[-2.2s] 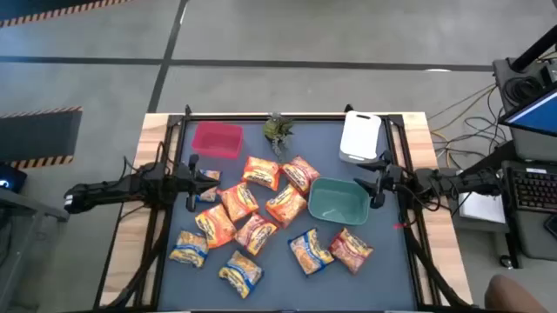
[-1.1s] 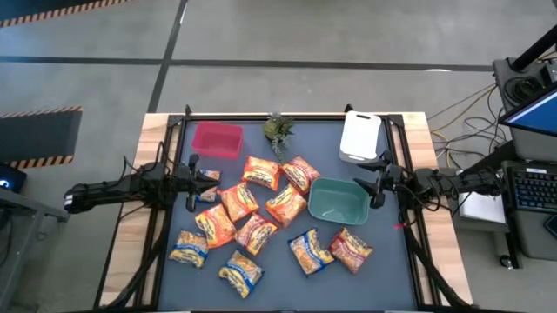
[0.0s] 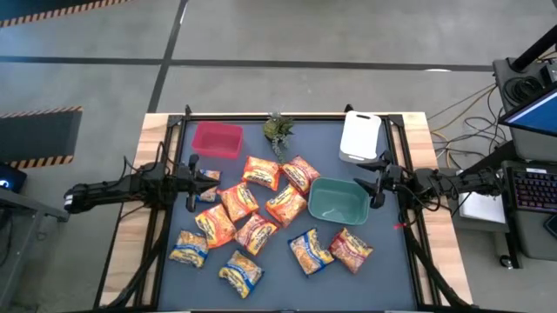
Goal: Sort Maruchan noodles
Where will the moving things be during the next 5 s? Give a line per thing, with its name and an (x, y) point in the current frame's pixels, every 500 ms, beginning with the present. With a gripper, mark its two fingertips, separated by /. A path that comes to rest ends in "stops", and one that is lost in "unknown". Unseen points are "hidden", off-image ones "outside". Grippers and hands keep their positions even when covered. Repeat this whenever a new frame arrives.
robot's left gripper: (220, 183)/(220, 183) (220, 183)/(220, 183) (220, 183)/(220, 183) (220, 183)/(220, 183) (215, 175)/(215, 175) (205, 156)/(205, 156) (221, 157)/(221, 157) (230, 179)/(230, 179) (248, 191)/(248, 191) (248, 182)/(250, 188) (247, 174)/(249, 183)
robot's right gripper: (350, 181)/(353, 169) (350, 181)/(353, 169) (351, 180)/(353, 169) (361, 164)/(362, 154) (360, 157)/(363, 147) (348, 158)/(353, 147) stops

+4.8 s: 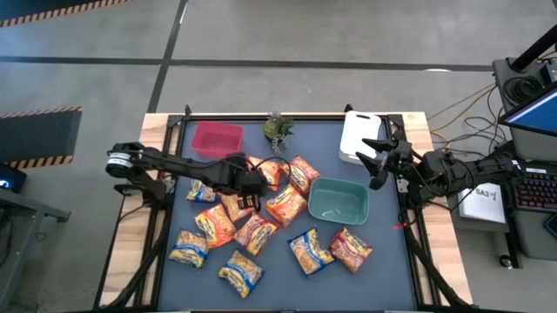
orange ramen packet: (261, 172) (262, 172) (263, 172) (262, 172) (262, 173) (262, 174) (263, 173) (259, 176) (252, 182) (250, 186) (250, 187)
robot's left gripper: (247, 173)/(249, 183) (247, 175)/(249, 184) (252, 175)/(253, 183) (250, 174)/(252, 182) (249, 173)/(251, 180) (250, 176)/(250, 176) (250, 174)/(250, 174) (252, 176)/(252, 176) (247, 177)/(247, 177) (245, 188)/(245, 188) (247, 184)/(249, 194)

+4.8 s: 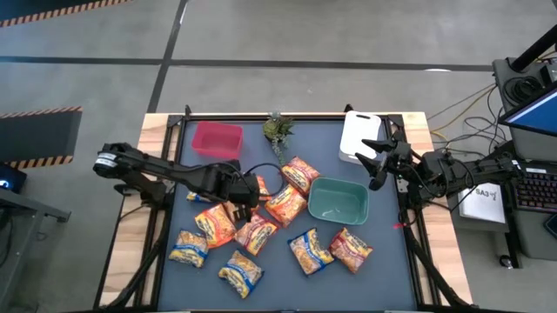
orange ramen packet: (250, 187) (250, 188) (248, 188) (247, 187) (246, 187) (247, 181) (241, 152) (225, 131) (225, 130) (229, 132) (231, 133)
robot's left gripper: (247, 187)/(248, 191) (254, 186)/(257, 202) (257, 186)/(258, 201) (255, 186)/(257, 200) (254, 189)/(255, 193) (257, 186)/(257, 188) (242, 149)/(243, 150) (229, 123)/(230, 123) (229, 123)/(229, 123) (230, 126)/(230, 126) (232, 127)/(232, 127)

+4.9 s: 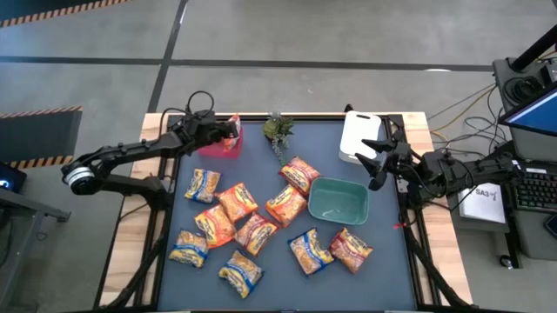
orange ramen packet: (231, 133) (232, 135) (234, 138) (235, 140) (236, 143) (237, 145) stops
robot's left gripper: (231, 127)/(232, 127) (234, 131)/(235, 130) (233, 133)/(234, 133) (235, 137)/(236, 136) (236, 141)/(236, 141) (234, 140)/(238, 140) (231, 132)/(238, 134) (240, 162)/(244, 170) (249, 186)/(252, 198) (266, 190)/(268, 202) (262, 175)/(264, 182)
robot's right gripper: (347, 158)/(353, 146) (347, 158)/(353, 146) (347, 158)/(353, 146) (347, 158)/(353, 146) (347, 158)/(353, 146) (347, 158)/(353, 146) (347, 158)/(353, 146) (347, 158)/(353, 146) (347, 158)/(352, 146) (347, 156)/(352, 146) (330, 156)/(333, 151)

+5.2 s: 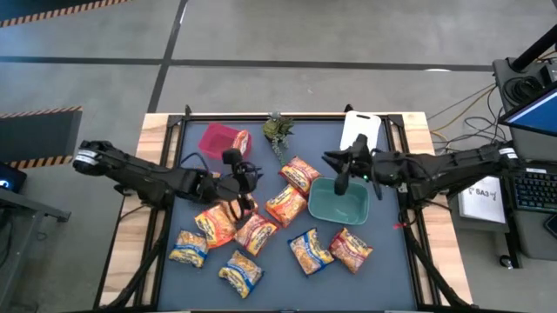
robot's left gripper: (261, 168)/(262, 171) (262, 175)/(262, 175) (260, 175)/(260, 175) (259, 173)/(259, 173) (260, 173)/(260, 173) (266, 180)/(266, 181) (275, 182)/(275, 182) (289, 173)/(289, 173) (285, 171)/(285, 171) (287, 180)/(287, 180) (289, 176)/(289, 176)
robot's right gripper: (321, 155)/(322, 154) (303, 156)/(303, 156) (294, 165)/(294, 165) (299, 167)/(299, 167) (288, 177)/(288, 177) (283, 179)/(283, 179) (293, 171)/(293, 171) (294, 163)/(294, 163) (295, 152)/(295, 152) (301, 159)/(305, 154) (306, 163)/(315, 153)

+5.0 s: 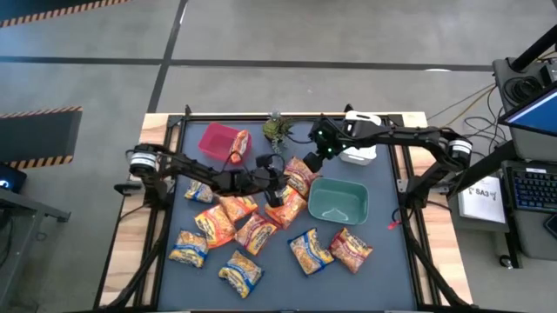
dark red ramen packet: (299, 176) (299, 176) (299, 176) (299, 177) (299, 177) (298, 176) (297, 169) (304, 151) (335, 137) (360, 132) (364, 133)
robot's left gripper: (289, 176)/(289, 176) (288, 178)/(288, 178) (282, 182)/(282, 182) (282, 182)/(282, 182) (282, 182)/(282, 182) (283, 181)/(283, 181) (279, 174)/(279, 174) (267, 154)/(267, 154) (250, 151)/(250, 151) stops
robot's right gripper: (306, 163)/(315, 153) (300, 166)/(310, 156) (296, 168)/(304, 159) (290, 177)/(297, 170) (290, 177)/(295, 171) (290, 176)/(293, 172) (290, 169)/(293, 166) (295, 150)/(297, 146) (333, 127)/(339, 124) (357, 127)/(364, 126) (355, 123)/(362, 120)

